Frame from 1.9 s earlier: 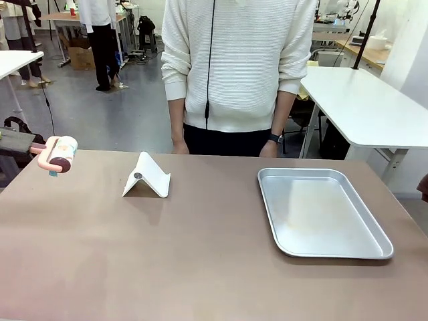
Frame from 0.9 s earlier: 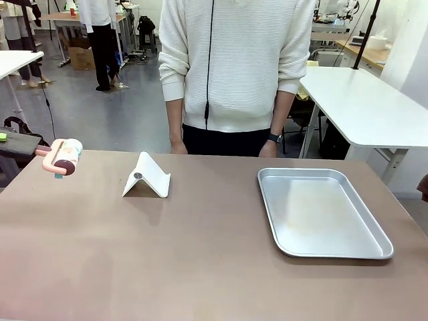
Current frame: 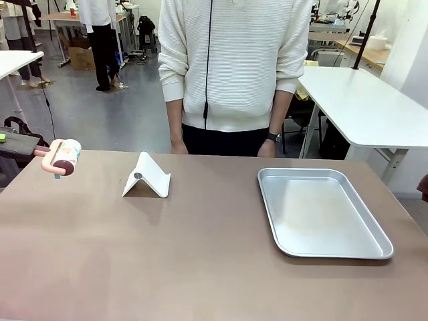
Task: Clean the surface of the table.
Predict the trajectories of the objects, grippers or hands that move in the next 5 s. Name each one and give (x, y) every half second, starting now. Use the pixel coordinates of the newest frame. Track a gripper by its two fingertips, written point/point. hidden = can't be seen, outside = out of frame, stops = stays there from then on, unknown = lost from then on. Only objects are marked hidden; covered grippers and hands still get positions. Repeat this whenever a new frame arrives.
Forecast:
pink lint roller with black handle: (45, 152) (49, 150) (67, 143) (91, 133) (109, 131) (125, 135) (139, 139) (142, 144) (147, 155) (148, 161) (149, 164)
brown cloth: (425, 188) (423, 185) (409, 171) (358, 157) (316, 162) (278, 174) (248, 185) (242, 186) (231, 192) (231, 196) (231, 198)
blue paper scrap: (58, 176) (61, 175) (76, 168) (101, 159) (123, 168) (147, 188) (166, 205) stops
robot's left gripper: (3, 140)/(3, 148) (4, 140)/(3, 148) (24, 128)/(23, 136) (60, 115)/(58, 122) (87, 106)/(85, 113) (116, 116)/(113, 122) (119, 122)/(116, 128) (123, 128)/(119, 133) (131, 140)/(127, 145) (134, 150)/(130, 154) (138, 154)/(134, 158)
robot's right gripper: outside outside outside (379, 131)/(380, 129) (312, 129)/(312, 127) (260, 154)/(260, 153) (256, 160)/(256, 159) (251, 162)/(250, 161) (235, 174)/(234, 173) (238, 177)/(237, 176) (238, 180)/(237, 179)

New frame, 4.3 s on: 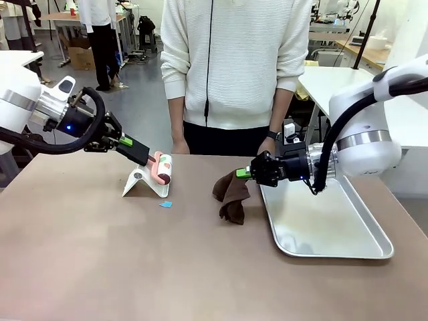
robot's left gripper: (132, 145)/(128, 150) (137, 154)/(133, 158) (138, 153)/(134, 157) (139, 151)/(134, 155) (141, 150)/(136, 153) (141, 147)/(136, 150) (142, 147)/(134, 152) (140, 145)/(125, 153) (141, 139)/(117, 151) (131, 131)/(108, 145) (96, 117)/(78, 138)
robot's right gripper: (237, 176)/(237, 175) (237, 179)/(237, 178) (238, 180)/(238, 179) (238, 184)/(238, 183) (240, 184)/(239, 183) (240, 186)/(240, 185) (241, 188)/(239, 183) (246, 195)/(240, 175) (246, 197)/(240, 178) (260, 198)/(246, 182) (279, 192)/(258, 177)

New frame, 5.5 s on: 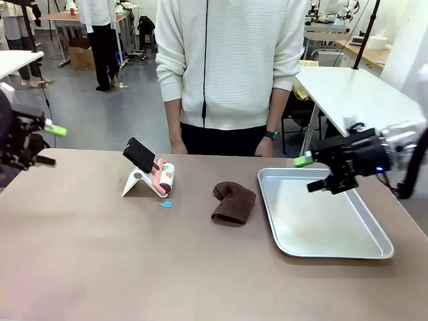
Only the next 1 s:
robot's left gripper: (64, 132)/(55, 160) (95, 150)/(87, 176) (94, 150)/(86, 176)
robot's right gripper: (303, 189)/(291, 165) (342, 167)/(339, 138) (332, 171)/(327, 144)

